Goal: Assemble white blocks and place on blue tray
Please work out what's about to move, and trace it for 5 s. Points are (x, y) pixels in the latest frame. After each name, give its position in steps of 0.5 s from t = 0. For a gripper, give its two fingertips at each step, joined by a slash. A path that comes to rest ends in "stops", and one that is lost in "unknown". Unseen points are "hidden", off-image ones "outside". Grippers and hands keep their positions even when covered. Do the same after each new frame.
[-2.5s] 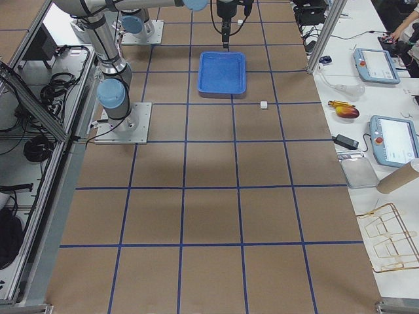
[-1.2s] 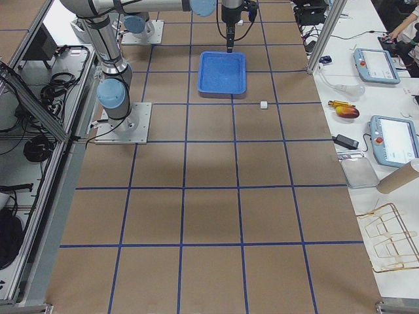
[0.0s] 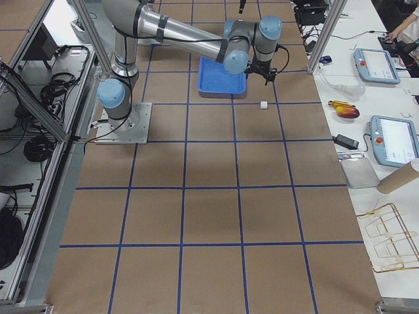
white block: (264, 105) (264, 105) (264, 105) hidden hidden hidden hidden hidden hidden hidden (229, 77)
white block: hidden hidden (240, 22) (240, 22) (241, 22) (242, 21) (243, 20) (244, 31) (245, 37) hidden hidden
robot's left gripper: (242, 8)/(240, 15) (239, 16)/(237, 22) (238, 19)/(236, 25) (239, 20)/(238, 26) (239, 22)/(238, 27) (239, 23)/(239, 26) (242, 21)/(241, 24) (244, 30)/(244, 33) (239, 46)/(238, 50) (226, 61)/(226, 65) (221, 66)/(221, 70)
robot's right gripper: (248, 79)/(266, 85) (258, 94)/(275, 97) (256, 101)/(272, 104) (254, 102)/(270, 105) (255, 100)/(270, 102) (257, 102)/(272, 104) (261, 103)/(267, 104) (262, 101)/(268, 102) (254, 90)/(260, 91) (237, 82)/(244, 83) (227, 75)/(234, 75)

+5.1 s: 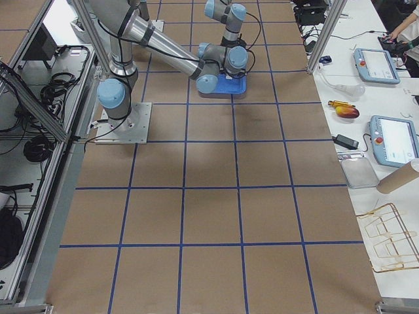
white block: (229, 77) (228, 75) (226, 74) (226, 73) (225, 73) (224, 72) (223, 72) (222, 72) (222, 72) hidden hidden
robot's left gripper: (220, 67)/(220, 70) (220, 68)/(220, 72) (220, 67)/(220, 73) (221, 61)/(222, 69) (224, 52)/(226, 60) (225, 39)/(229, 46) (226, 32)/(231, 39) (226, 31)/(232, 38) stops
robot's right gripper: (226, 74)/(232, 75) (224, 72)/(230, 72) (224, 72)/(230, 73) (225, 74)/(231, 74) (222, 72)/(228, 72) (221, 71)/(226, 71) (219, 70)/(224, 70) (218, 70)/(224, 70) (219, 72)/(224, 72) (218, 71)/(225, 71) (219, 69)/(234, 69)

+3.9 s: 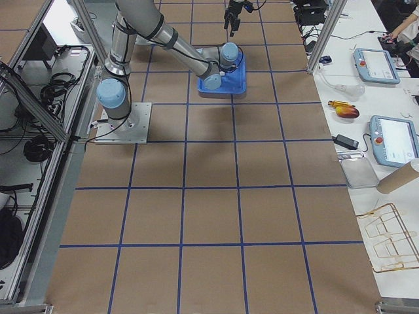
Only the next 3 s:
robot's left gripper: (226, 30)/(231, 37) (225, 29)/(231, 36) (225, 28)/(231, 35) (228, 21)/(232, 29) outside/(237, 6) outside outside
robot's right gripper: (219, 72)/(224, 71) (219, 72)/(224, 72) (218, 70)/(232, 70) (225, 63)/(241, 63) (230, 50)/(247, 54) (228, 42)/(241, 51) (228, 35)/(232, 47)

